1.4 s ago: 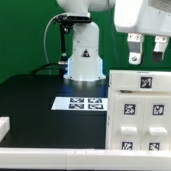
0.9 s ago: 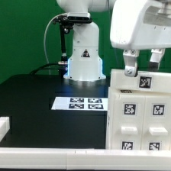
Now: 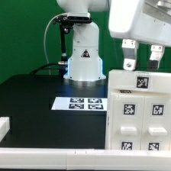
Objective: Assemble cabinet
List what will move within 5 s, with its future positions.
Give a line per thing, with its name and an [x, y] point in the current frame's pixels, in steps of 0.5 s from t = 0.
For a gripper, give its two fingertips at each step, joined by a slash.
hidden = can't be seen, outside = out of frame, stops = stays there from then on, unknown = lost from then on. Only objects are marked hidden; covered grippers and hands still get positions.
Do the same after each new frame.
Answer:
gripper: [132, 70]/[150, 70] [139, 71]/[155, 71] [129, 80]/[148, 79] [128, 79]/[149, 80] [125, 78]/[154, 82] [126, 78]/[157, 82] [134, 78]/[155, 83] [139, 78]/[149, 84] [148, 78]/[144, 83] [146, 77]/[146, 83] [139, 65]/[167, 67]

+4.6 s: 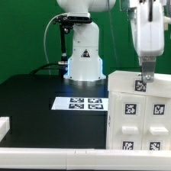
gripper: [144, 75]/[148, 80] [137, 65]/[169, 68] [133, 69]/outside [136, 69]/outside [137, 70]/[162, 67] [141, 84]/[154, 79] [135, 86]/[154, 83] [131, 84]/[156, 84] [128, 83]/[159, 86] [129, 82]/[153, 88] [137, 83]/[146, 89]

